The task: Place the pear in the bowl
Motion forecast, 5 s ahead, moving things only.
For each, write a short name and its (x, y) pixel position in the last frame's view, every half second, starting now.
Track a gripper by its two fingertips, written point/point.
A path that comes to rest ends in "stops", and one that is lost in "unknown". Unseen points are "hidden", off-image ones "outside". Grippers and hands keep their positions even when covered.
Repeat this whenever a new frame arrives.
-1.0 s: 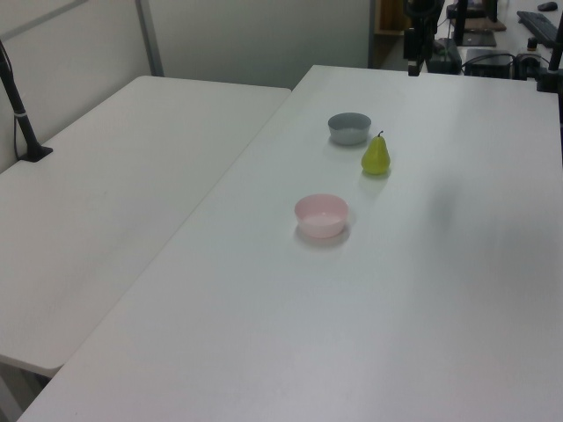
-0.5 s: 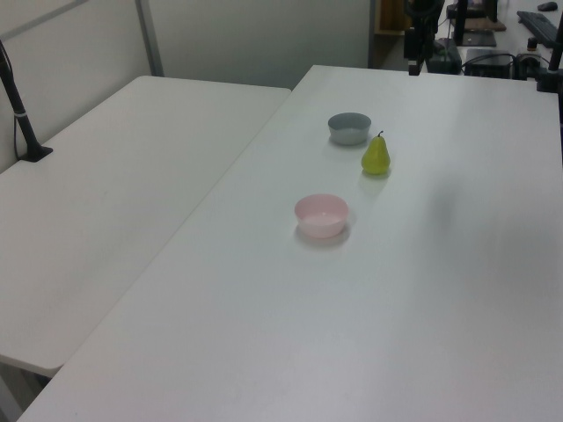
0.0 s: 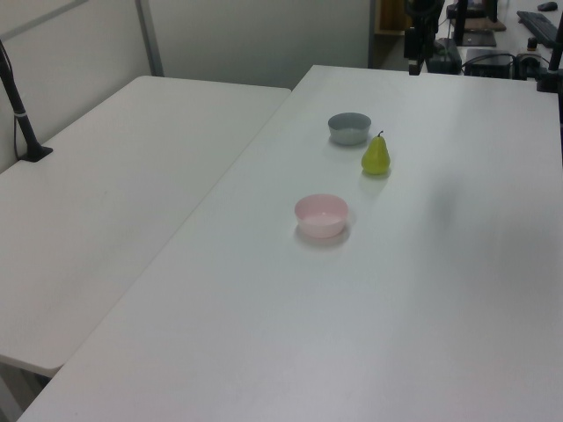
green pear: (376, 157) (376, 157) (376, 157) (376, 157) (376, 156) (376, 136) (378, 105) (352, 136) (325, 182) (323, 205) (321, 210)
gripper: (428, 58)/(415, 74) (415, 80)/(403, 97) (390, 112)/(379, 130) (381, 142)/(372, 161) (381, 150)/(375, 168) (381, 132)/(374, 149) (388, 95)/(379, 110) (360, 136)/(352, 153) (330, 176)/(319, 195) (331, 202)/(320, 223) (322, 180)/(308, 203)

